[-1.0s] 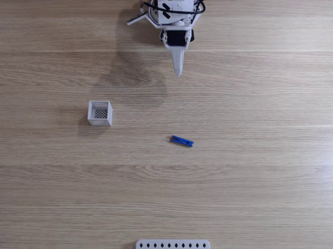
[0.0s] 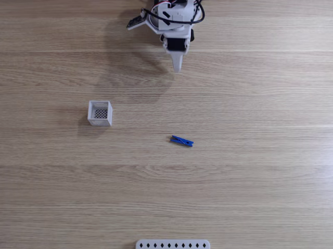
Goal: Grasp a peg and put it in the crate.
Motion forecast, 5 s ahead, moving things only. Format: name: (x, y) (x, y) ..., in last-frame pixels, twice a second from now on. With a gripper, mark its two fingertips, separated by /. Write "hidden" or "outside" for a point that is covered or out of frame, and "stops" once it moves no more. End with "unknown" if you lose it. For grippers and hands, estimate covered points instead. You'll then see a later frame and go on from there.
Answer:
blue clothes peg: (182, 141) (182, 141) (182, 141) (182, 141) (183, 140) (183, 142) (147, 120) (94, 101) (95, 108) (97, 115) (97, 115)
gripper: (179, 71)/(179, 71) (180, 89)/(180, 89) (184, 120)/(184, 120) (184, 134)/(178, 149) (184, 134)/(183, 137) (184, 137)/(183, 139) (152, 113)/(153, 114) (93, 100)/(96, 102) (95, 106)/(97, 108) (97, 108)/(99, 109) (123, 104)/(123, 104)

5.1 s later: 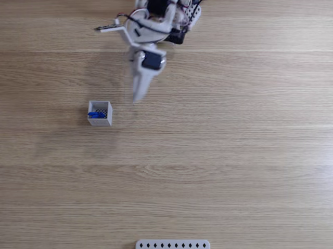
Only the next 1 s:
gripper: (139, 101)/(139, 101) (180, 71)/(180, 71) (179, 74)/(179, 74)

